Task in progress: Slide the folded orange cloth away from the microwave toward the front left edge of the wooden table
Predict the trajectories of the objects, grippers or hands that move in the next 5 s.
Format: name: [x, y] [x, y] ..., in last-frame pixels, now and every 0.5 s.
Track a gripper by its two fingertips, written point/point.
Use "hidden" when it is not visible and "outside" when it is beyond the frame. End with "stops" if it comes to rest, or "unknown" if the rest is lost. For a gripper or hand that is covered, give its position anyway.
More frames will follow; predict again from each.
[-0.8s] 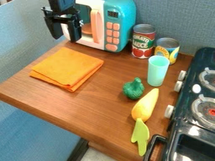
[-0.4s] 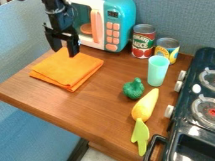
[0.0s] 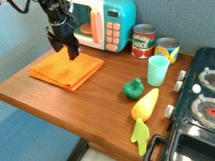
folded orange cloth: [67, 69] [67, 69] [66, 69] [60, 71] [53, 77] [48, 83] [47, 84] stops
black robot gripper: [57, 52]/[72, 60] [63, 57]/[78, 65] [62, 60]/[77, 68] [56, 62]/[71, 70] [49, 69]/[65, 76] [43, 74]/[60, 82] [42, 75]/[59, 82] [44, 68]/[62, 74] [59, 64]/[78, 71] [78, 66]/[95, 75] [84, 64]/[101, 74]

